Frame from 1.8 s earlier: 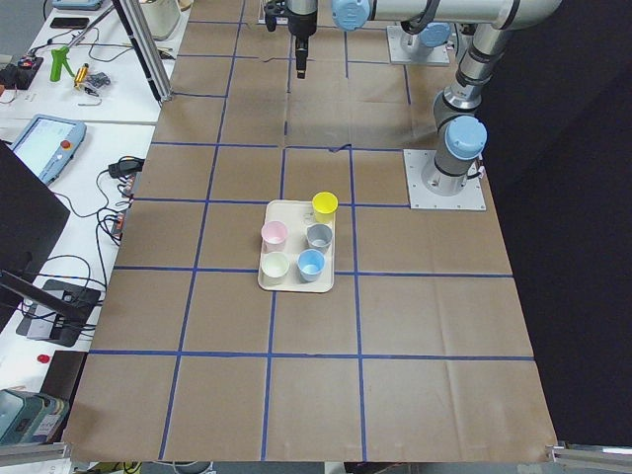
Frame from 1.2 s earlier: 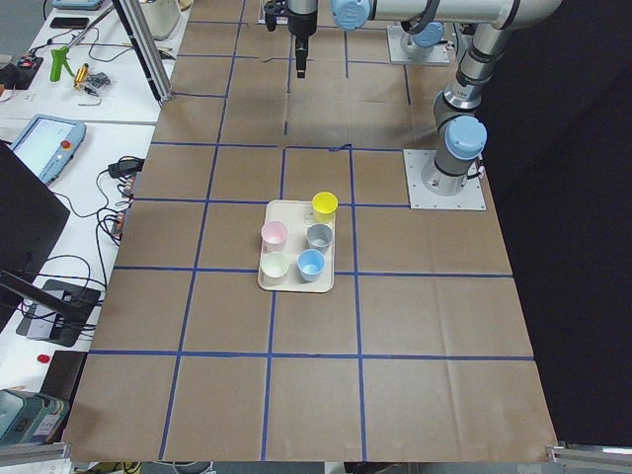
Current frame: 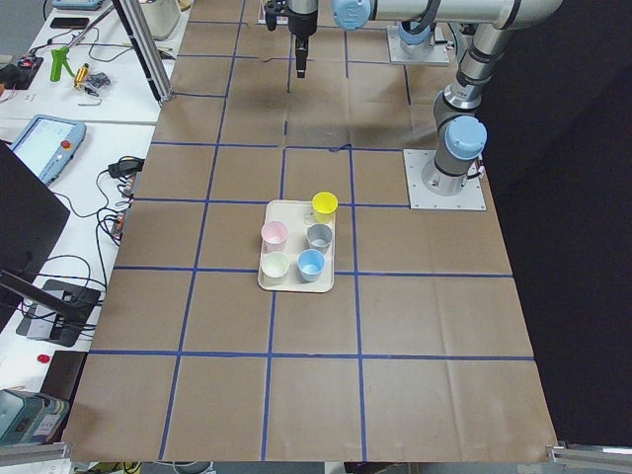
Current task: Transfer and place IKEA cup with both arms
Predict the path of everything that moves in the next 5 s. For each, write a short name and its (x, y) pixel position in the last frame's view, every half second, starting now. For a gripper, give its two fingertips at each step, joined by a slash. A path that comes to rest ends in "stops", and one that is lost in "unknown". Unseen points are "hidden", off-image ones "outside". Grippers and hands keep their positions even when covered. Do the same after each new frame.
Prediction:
robot's left gripper: (301, 79)/(303, 59) (301, 79)/(303, 59) (301, 79)/(303, 59) (301, 79)/(303, 59) (301, 79)/(302, 59) (305, 79)/(307, 60) (310, 79)/(309, 60) (310, 70)/(306, 47) (301, 62)/(300, 33) (298, 44)/(295, 10) (301, 29)/outside
robot's right gripper: outside (284, 1)/outside (285, 1)/outside (286, 0)/outside outside outside outside outside outside/(310, 3) (314, 3)/(314, 21) (315, 8)/(315, 27)

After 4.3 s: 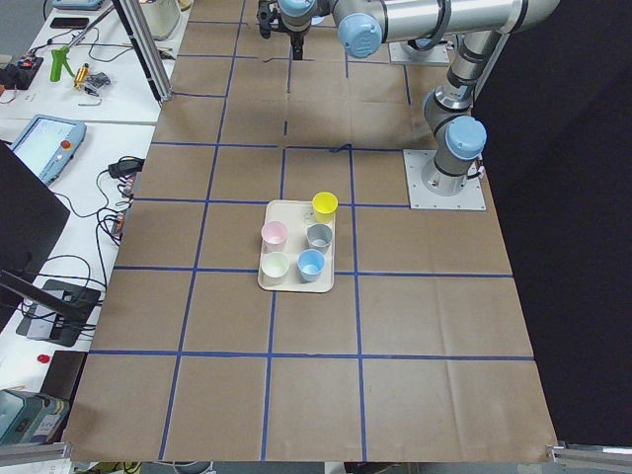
robot's left gripper: (298, 53)/(297, 21) (298, 31)/outside (307, 35)/(302, 1) (310, 42)/(304, 9) (306, 36)/(300, 3) (308, 21)/outside (309, 17)/outside (307, 7)/(306, 3) (306, 5)/(306, 2) (306, 2)/(306, 0) (312, 24)/(312, 23)
robot's right gripper: outside/(311, 16) (318, 8)/(318, 27) (309, 5)/(310, 25) (305, 3)/(305, 23) (305, 3)/(306, 23) (305, 3)/(306, 23) (305, 4)/(306, 24) (305, 3)/(305, 23) outside/(305, 24) outside/(299, 17) outside/(307, 10)

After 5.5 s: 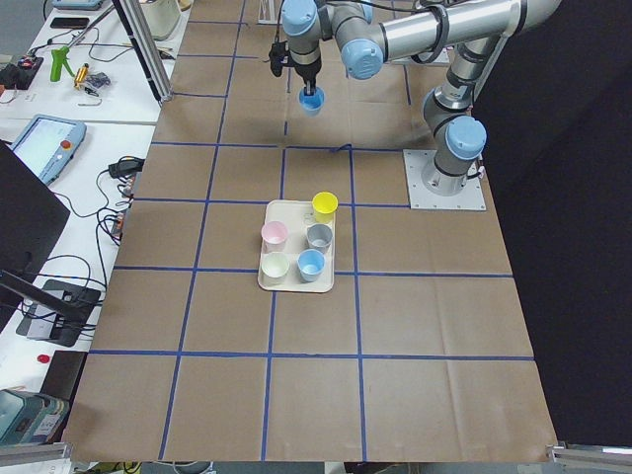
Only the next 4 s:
light blue cup: (311, 101) (296, 146) (281, 191) (281, 203) stops
robot's left gripper: (312, 96)/(312, 95) (299, 149)/(299, 148) (285, 186)/(285, 185) (287, 196)/(287, 195) (290, 199)/(291, 196) (286, 190)/(294, 171) (286, 125)/(291, 104) (299, 83)/(303, 65) (303, 79)/(308, 61)
robot's right gripper: outside/(310, 5) outside outside outside stops

